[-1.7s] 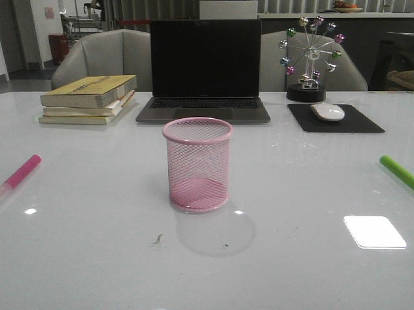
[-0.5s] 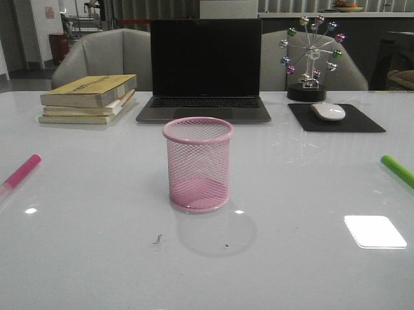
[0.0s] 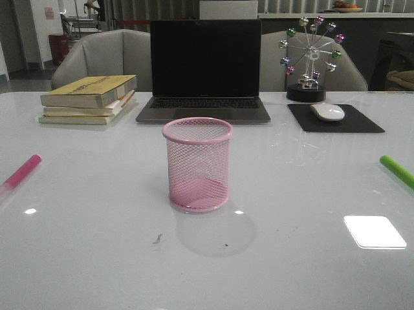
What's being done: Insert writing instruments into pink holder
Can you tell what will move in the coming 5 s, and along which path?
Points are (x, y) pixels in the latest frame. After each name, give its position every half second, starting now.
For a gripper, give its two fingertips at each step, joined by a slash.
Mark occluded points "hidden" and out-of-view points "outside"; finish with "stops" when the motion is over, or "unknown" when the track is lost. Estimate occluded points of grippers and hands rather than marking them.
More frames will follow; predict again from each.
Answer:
green marker pen: (401, 174) (401, 174) (401, 174) (401, 174) (401, 174) (401, 174) (401, 175) (374, 129) (285, 92) (202, 100) (195, 151)
robot's right gripper: outside outside outside outside (396, 153)/outside (377, 172)/(412, 173) (383, 173)/(402, 174) (356, 102)/(376, 103) (247, 4)/(268, 4) (178, 51)/(198, 48) (172, 91)/(203, 82)

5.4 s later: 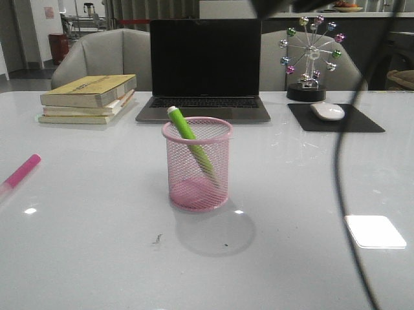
pink marker pen: (18, 176) (18, 176) (18, 176) (18, 176) (18, 176) (18, 176) (15, 174) (9, 161) (3, 148) (91, 77) (168, 29)
robot's left gripper: outside outside outside outside outside/(24, 141) (10, 156)/(44, 157) (8, 166)/(43, 167) (18, 168)/(32, 168) (17, 142)/(30, 140) (65, 25)/(80, 25) outside
robot's right gripper: (269, 12)/(304, 7) outside stops

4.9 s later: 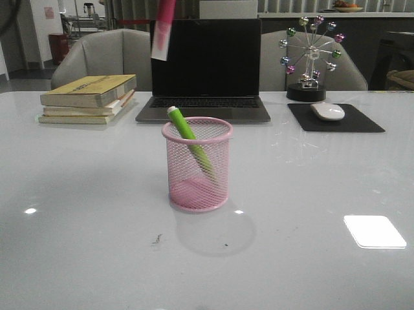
pink marker pen: (165, 19) (182, 71) (198, 122) (208, 152) stops
robot's left gripper: outside (209, 76)/(223, 79) (200, 94)/(235, 103) (185, 55)/(225, 65) (19, 49)/(30, 65) outside outside outside outside stops

